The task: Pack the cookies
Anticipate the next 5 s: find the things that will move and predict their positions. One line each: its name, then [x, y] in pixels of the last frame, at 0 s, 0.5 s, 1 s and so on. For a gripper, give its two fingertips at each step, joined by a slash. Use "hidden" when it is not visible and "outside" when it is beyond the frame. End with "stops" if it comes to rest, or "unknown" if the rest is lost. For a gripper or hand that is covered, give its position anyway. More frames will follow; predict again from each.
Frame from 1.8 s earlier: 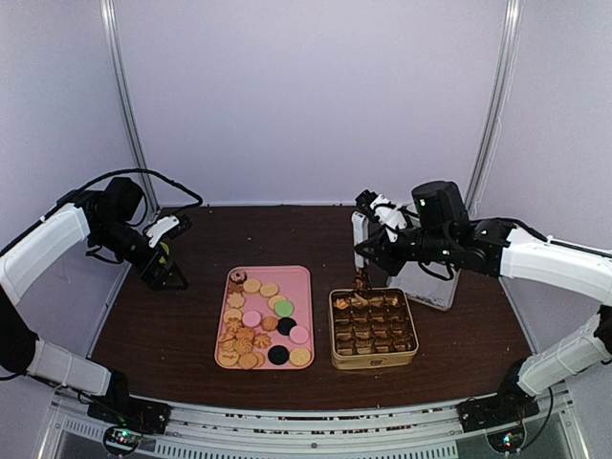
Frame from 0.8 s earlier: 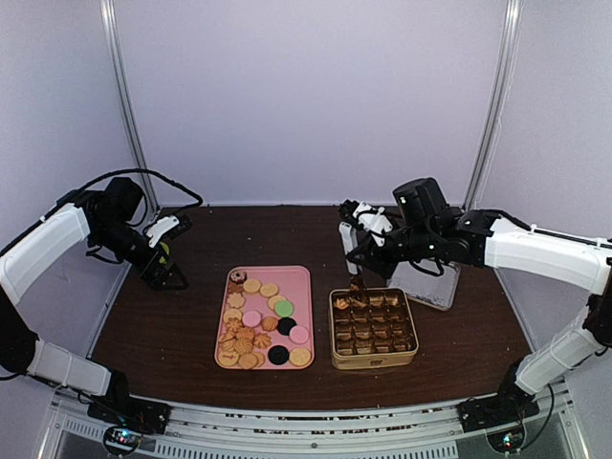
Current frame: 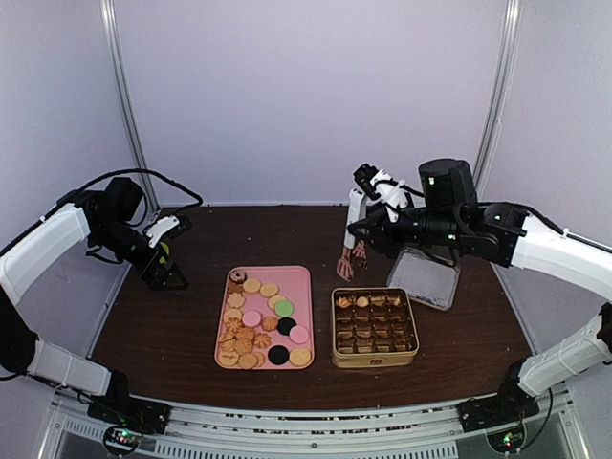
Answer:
white-handled metal tongs: [353, 234] [286, 274] [223, 308] [224, 313] [229, 314] [233, 315] [234, 315] [235, 315] [237, 313] stops
robot's left gripper: [172, 267]/[187, 286] [171, 271]/[186, 291] [170, 274]/[184, 294] [171, 282]/[186, 302] [175, 288]/[196, 301] [187, 301]/[210, 303] [198, 295]/[216, 294] [204, 302]/[217, 301] [215, 292]/[222, 291] [219, 288]/[222, 287] [220, 284]/[231, 283]
robot's right gripper: [348, 230]/[358, 218] [266, 282]/[277, 266] [221, 291]/[234, 274] [223, 297]/[232, 285] [282, 268]/[295, 258] [297, 269]/[310, 260] [288, 275]/[299, 267] [291, 272]/[302, 265] [292, 275]/[303, 268] [296, 280]/[306, 273] [296, 280]/[306, 273]

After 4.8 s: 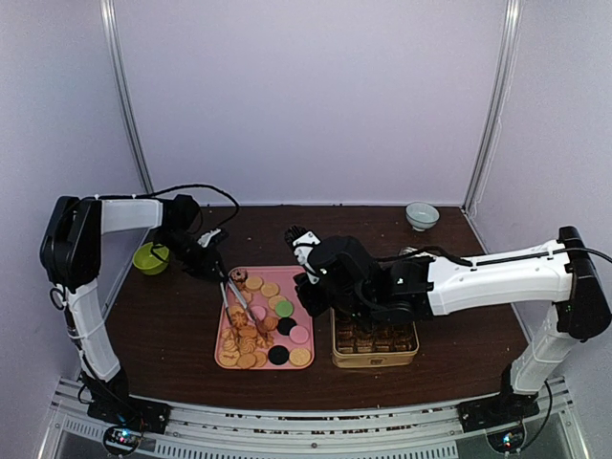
white-handled metal tongs: [240, 310] [243, 312] [242, 312] [243, 312] [241, 310] [229, 305] [229, 295] [230, 270] [228, 255] stops
chocolate ring cookie: [239, 275] [240, 275] [242, 274] [245, 274] [249, 273] [258, 274] stops
round tan biscuit: [253, 283] [253, 282] [254, 282] [257, 283] [260, 283] [270, 285] stops
round tan biscuit: [270, 290] [270, 290] [271, 290] [274, 289] [278, 289] [288, 289] stops
round tan biscuit: [277, 302] [277, 302] [278, 302] [281, 302] [284, 302] [292, 303] stops
robot's left gripper: [222, 281]/[228, 280] [223, 298]/[234, 300] [226, 293]/[233, 294] [227, 289]/[238, 291] [230, 293]/[236, 295] [235, 289]/[236, 289] [240, 287]/[240, 287] [248, 240]/[248, 240] [251, 233]/[251, 233] stops
robot's right gripper: [296, 280]/[306, 273] [297, 279]/[307, 272] [298, 282]/[308, 275] [299, 283]/[309, 277] [302, 284]/[311, 278] [304, 287]/[313, 281] [304, 287]/[313, 281] [295, 252]/[305, 247] [257, 227]/[265, 224] [254, 218]/[261, 217] [252, 216]/[256, 216]

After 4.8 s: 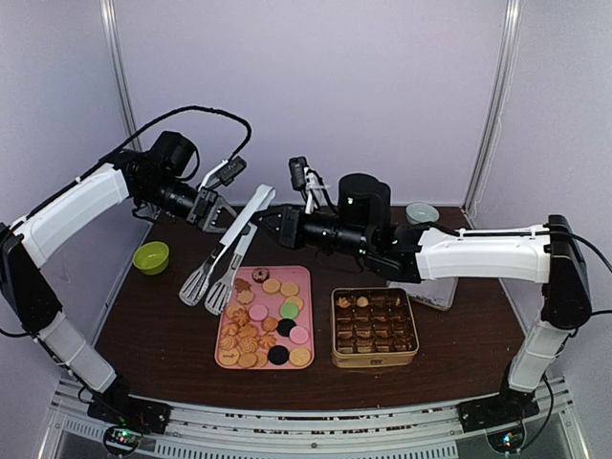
white-handled metal tongs: [226, 255] [234, 252] [241, 235] [245, 221] [243, 216] [245, 218] [244, 221] [244, 225] [245, 225] [246, 230] [245, 235]
robot's left gripper: [249, 231]/[249, 231] [246, 233]/[246, 234] [245, 254]/[242, 255] [243, 257]/[239, 258] [238, 252]/[238, 253] [237, 251]/[237, 251] [236, 256]/[236, 257] [236, 258]/[236, 258] [236, 258]/[235, 259] [234, 263]/[234, 263] [234, 264]/[233, 265]
robot's right gripper: [254, 216]/[259, 216] [251, 214]/[252, 214] [263, 183]/[263, 183] [272, 178]/[272, 178] [286, 190]/[294, 192] [272, 188]/[275, 184] [253, 207]/[258, 204] [250, 208]/[254, 206] [252, 209]/[255, 207] [263, 200]/[264, 196] [259, 217]/[260, 212]

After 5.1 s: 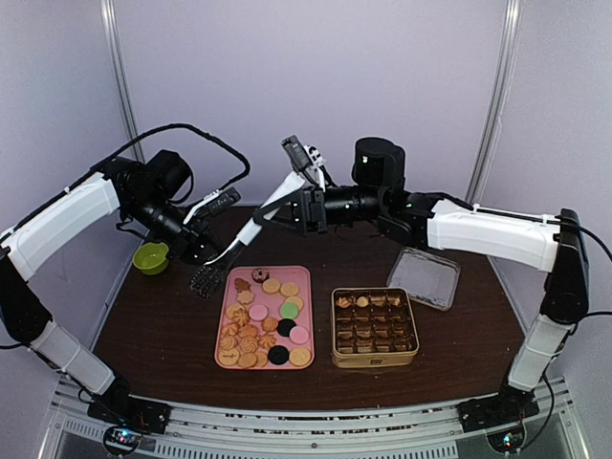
white-handled metal tongs: [245, 236] [259, 242] [273, 247] [262, 268] [251, 276] [242, 279] [240, 282] [240, 286] [240, 287] [240, 290] [241, 292]
robot's left gripper: [232, 266]/[232, 267] [231, 267]/[230, 270] [228, 258]/[227, 270] [231, 227]/[236, 238] [231, 235]/[238, 244] [236, 251]/[242, 259] [241, 259]/[246, 265] [245, 263]/[249, 269] [248, 264]/[252, 271] stops
robot's right gripper: [254, 219]/[256, 214] [258, 223]/[261, 218] [268, 223]/[273, 218] [253, 245]/[262, 238] [230, 256]/[241, 249] [232, 267]/[244, 259] [233, 279]/[249, 268] [235, 286]/[252, 271] [236, 289]/[255, 272] stops

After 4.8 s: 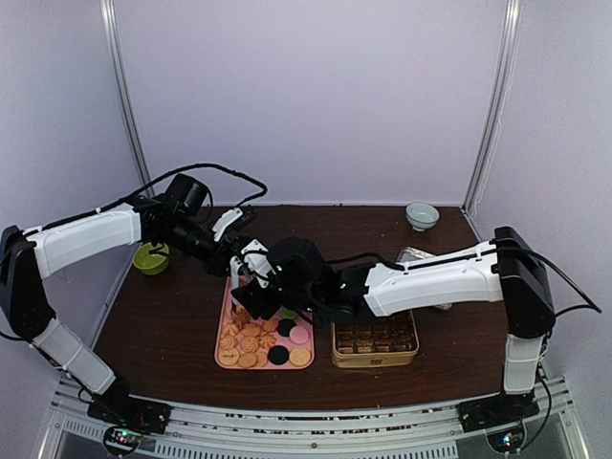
white-handled metal tongs: [240, 292] [242, 292] [244, 291] [246, 291] [249, 292] [253, 291] [253, 275] [255, 268] [258, 276] stops
robot's left gripper: [249, 266]/[254, 272] [251, 266]/[255, 273] [253, 268]/[257, 274] [246, 269]/[253, 277] [227, 265]/[236, 271] [225, 268]/[234, 278] [224, 285]/[223, 298] [230, 292]/[227, 302] [227, 286]/[220, 304] [226, 293]/[222, 304] [226, 306]/[225, 308]
robot's right gripper: [234, 291]/[257, 271] [234, 292]/[258, 271] [239, 294]/[261, 272] [240, 291]/[256, 274] [236, 286]/[251, 270] [239, 281]/[248, 272] [240, 251]/[249, 243] [243, 243]/[252, 236] [248, 244]/[256, 237] [246, 236]/[255, 229] [248, 230]/[258, 223]

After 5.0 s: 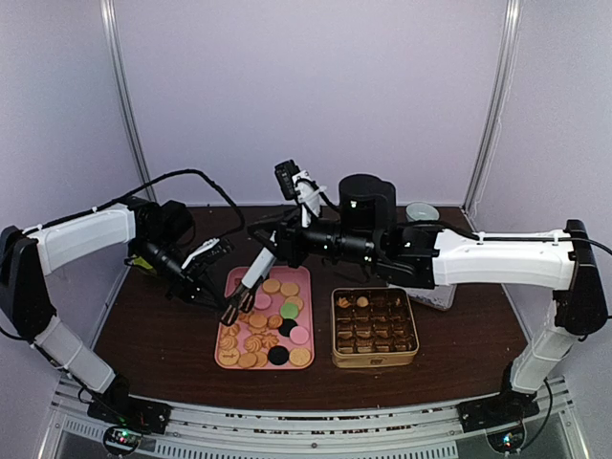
white-handled metal tongs: [254, 276] [280, 292] [275, 272] [277, 246] [271, 235] [270, 258] [284, 308] [299, 341] stops
robot's left gripper: [226, 306]/[225, 307] [231, 304]/[224, 313] [232, 267]/[226, 272] [239, 259]/[228, 267] [247, 271]/[236, 280] [245, 278]/[243, 279] [250, 281]/[243, 284] [252, 296]/[250, 310] [262, 344]/[255, 362] [256, 354]/[253, 366] [257, 359]/[257, 360]
robot's right gripper: [248, 229]/[258, 223] [246, 227]/[256, 221] [256, 209]/[265, 204] [280, 156]/[287, 157] [280, 154]/[285, 157] [281, 148]/[286, 151] [282, 143]/[287, 146] [311, 186]/[324, 187] [371, 233]/[390, 230] [384, 241]/[403, 238] [382, 250]/[401, 246]

